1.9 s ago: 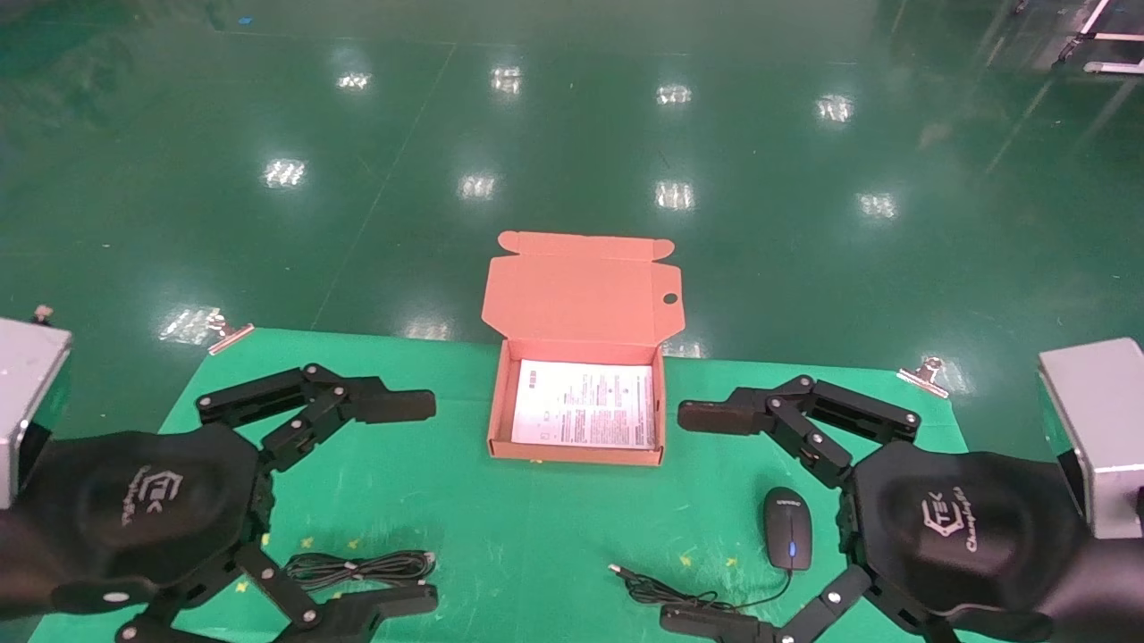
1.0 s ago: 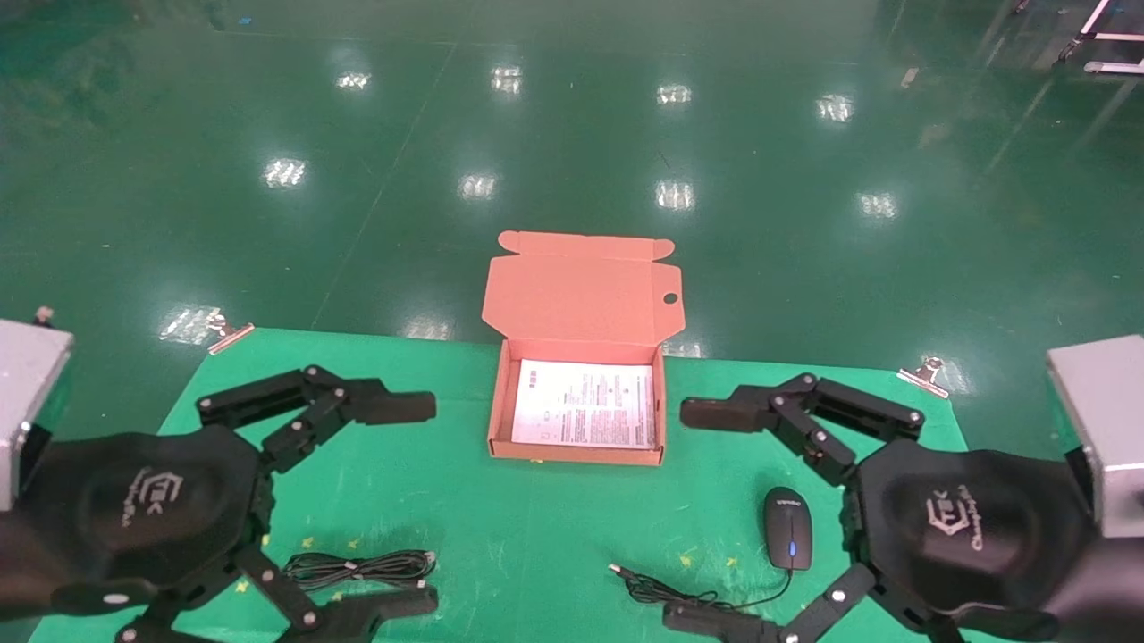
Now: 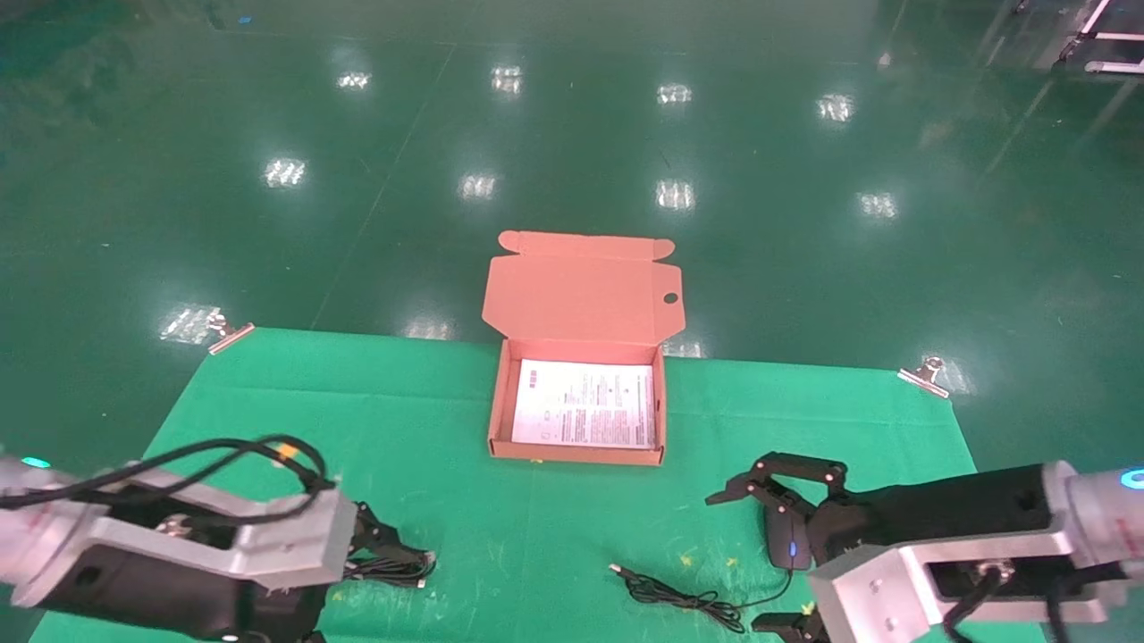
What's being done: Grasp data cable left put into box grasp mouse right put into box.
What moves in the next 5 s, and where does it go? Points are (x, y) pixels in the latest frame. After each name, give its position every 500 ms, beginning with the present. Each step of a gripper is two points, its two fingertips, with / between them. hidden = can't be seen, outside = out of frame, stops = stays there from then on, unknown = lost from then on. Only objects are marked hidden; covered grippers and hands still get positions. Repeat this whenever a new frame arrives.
coiled black data cable: (361, 570) (361, 570) (361, 570) (361, 570) (361, 570) (361, 570) (361, 570) (364, 574) (353, 558) (366, 402) (391, 252)
black wired mouse: (786, 529) (786, 529) (786, 529) (786, 529) (786, 529) (786, 529) (786, 529) (786, 529) (785, 520) (701, 411) (625, 284)
robot's left gripper: outside/(420, 577) outside/(356, 569) (338, 633)/(355, 550) (359, 623)/(368, 547) (353, 622)/(361, 550) (346, 626)/(354, 556) (352, 617)/(358, 564) (357, 602)/(360, 579) (354, 576)/(356, 566) (351, 420)/(352, 411) (384, 266)/(384, 256)
robot's right gripper: (749, 620)/(716, 517) (770, 610)/(725, 533) (762, 641)/(726, 563) outside/(709, 585) outside/(706, 577) outside/(707, 574) (719, 639)/(706, 581) (712, 624)/(706, 596) (718, 581)/(717, 574) (725, 367)/(726, 362) (615, 199)/(617, 193)

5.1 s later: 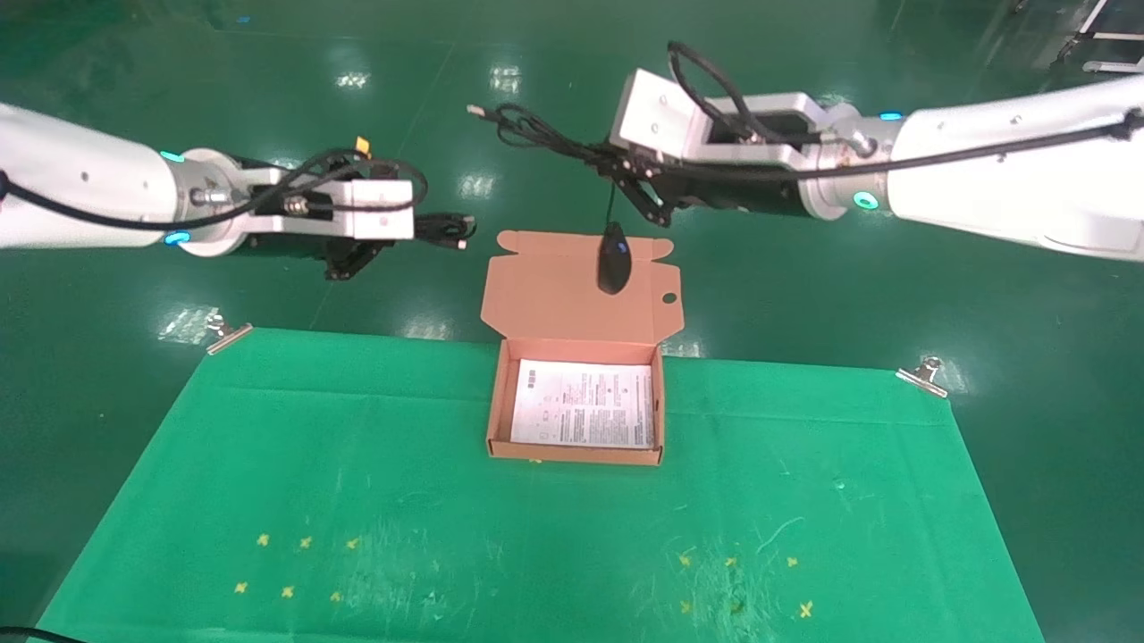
coiled black data cable: (397, 227) (397, 186) (381, 223) (349, 287) (328, 326) (326, 334) (346, 334) (431, 346) (531, 361) (572, 375) (570, 372)
black wired mouse: (613, 259) (601, 246) (586, 284) (540, 336) (532, 389) (541, 417) (546, 419) (553, 423) stops
robot's left gripper: (387, 246)/(387, 236) (386, 202)/(385, 192) (370, 244)/(369, 235) (333, 312)/(333, 302) (311, 347)/(311, 337) (309, 348)/(309, 339) (328, 350)/(329, 341) (433, 352)/(433, 343) (514, 364)/(515, 356) (553, 371)/(554, 363) (559, 370)/(560, 361)
robot's right gripper: (602, 179)/(603, 172) (584, 142)/(586, 135) (559, 184)/(560, 178) (527, 257)/(528, 252) (518, 318)/(519, 313) (542, 357)/(544, 353) (571, 372)/(573, 366) (625, 357)/(633, 339) (701, 335)/(722, 293) (746, 333)/(778, 276) (751, 334)/(785, 272)

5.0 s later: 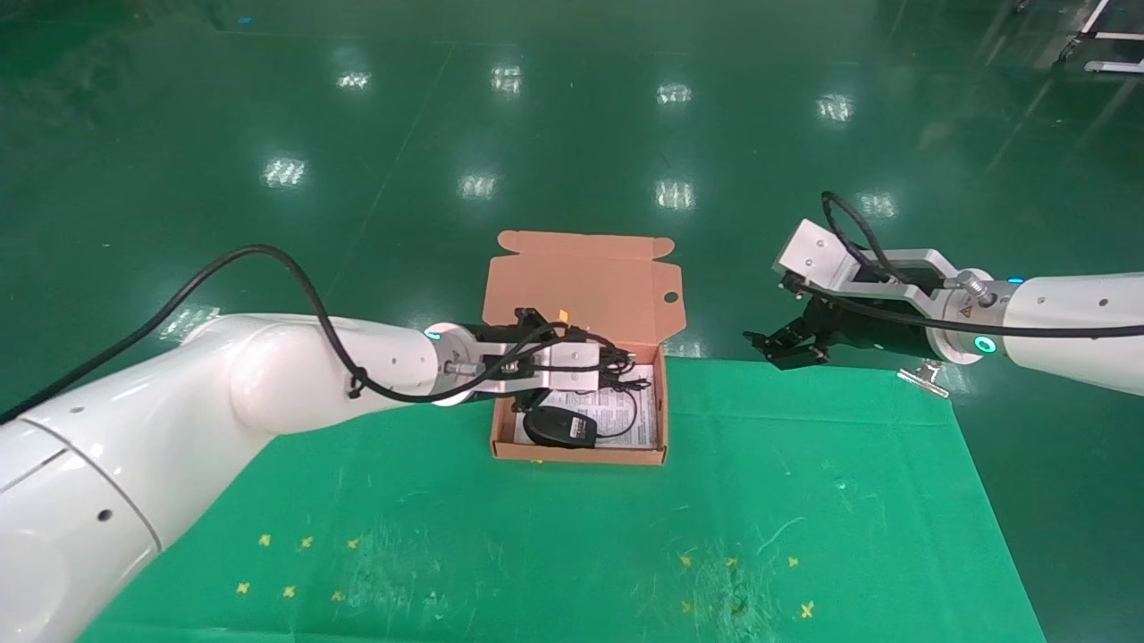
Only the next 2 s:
coiled black data cable: (570, 372) (565, 395) stops
robot's left gripper: (559, 370)/(560, 361) (540, 344)/(541, 324) (496, 300)/(493, 253) (513, 385)/(495, 323) unknown
robot's right gripper: (751, 334)/(785, 272) (756, 305)/(791, 241) (757, 282)/(788, 211) (704, 359)/(736, 290) unknown

